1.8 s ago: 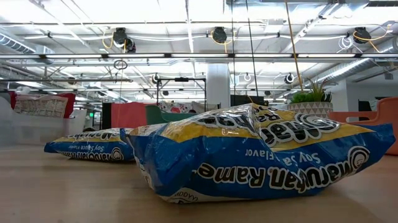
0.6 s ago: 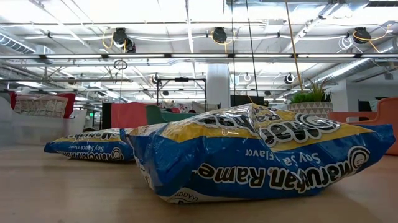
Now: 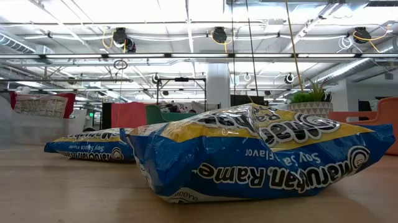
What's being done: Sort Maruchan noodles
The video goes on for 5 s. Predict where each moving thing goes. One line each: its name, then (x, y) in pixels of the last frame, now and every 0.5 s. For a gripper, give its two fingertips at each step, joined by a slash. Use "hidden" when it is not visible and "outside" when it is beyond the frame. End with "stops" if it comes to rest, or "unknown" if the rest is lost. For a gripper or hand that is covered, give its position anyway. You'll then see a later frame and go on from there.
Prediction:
red ramen packet: hidden hidden hidden hidden (121, 0) (69, 27) (37, 58) (21, 83) (19, 100) (22, 104) (24, 107)
robot's left gripper: outside outside outside outside outside (71, 19)/(62, 14) (34, 50)/(18, 43) (17, 81)/outside (22, 88)/(5, 87) (32, 88)/(0, 87) (34, 88)/(16, 87)

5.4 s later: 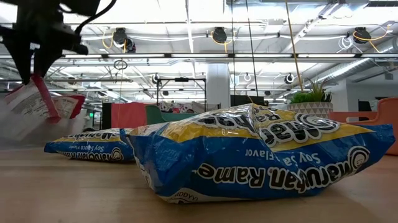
red ramen packet: (30, 108) (32, 105) (32, 105) (33, 106) (33, 103) (42, 89) (47, 84) (49, 87) (46, 92) (29, 97) (28, 99)
red ramen packet: (53, 111) (58, 111) (58, 111) (58, 111) (58, 111) (60, 111) (60, 111) stops
robot's left gripper: (34, 84)/(24, 83) (40, 73)/(30, 71) (36, 72)/(24, 70) (31, 84)/(13, 82) (28, 80)/(27, 80) (47, 59)/(46, 59) (41, 62)/(41, 62) (57, 63)/(57, 63) (31, 71)/(30, 71) (2, 66)/(2, 66) (16, 70)/(14, 70)

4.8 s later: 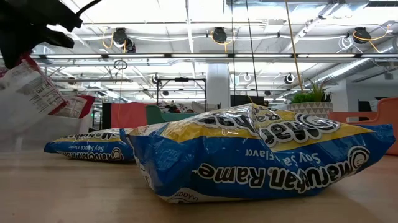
red ramen packet: (25, 96) (32, 103) stops
robot's left gripper: (6, 68)/(6, 67) (27, 73)/(18, 71) (43, 48)/(30, 42) (38, 18)/(27, 12) outside outside outside outside outside outside outside

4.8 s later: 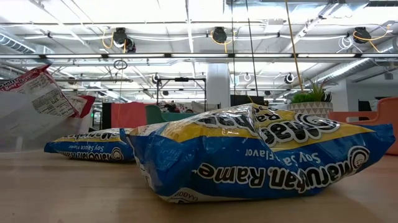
red and yellow ramen packet: hidden hidden hidden hidden hidden (2, 6) (12, 0) (19, 0) (34, 1) (51, 2) (61, 2)

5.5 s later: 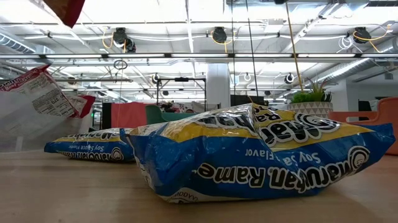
red and yellow ramen packet: (65, 1) (86, 0) (147, 95) (169, 126) (171, 129) (170, 130) (169, 130) (168, 130) (167, 130) (169, 106) (175, 45)
robot's right gripper: outside outside outside (138, 17)/(141, 21) (186, 86)/(199, 91) (191, 104)/(204, 113) (218, 84)/(230, 99) (199, 111)/(217, 131) (197, 111)/(207, 124) (187, 85)/(187, 85) (192, 4)/(192, 4)

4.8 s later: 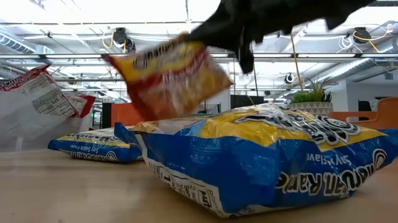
red and yellow ramen packet: (171, 79) (178, 7) (183, 6) (171, 3) (157, 0) (151, 0) (122, 0) (68, 1) (37, 19) (27, 32) (21, 58)
robot's left gripper: outside outside outside outside outside outside outside outside (22, 23)/(7, 23) (3, 26)/outside outside
robot's right gripper: (190, 38)/(190, 38) outside outside outside outside outside outside outside outside stops

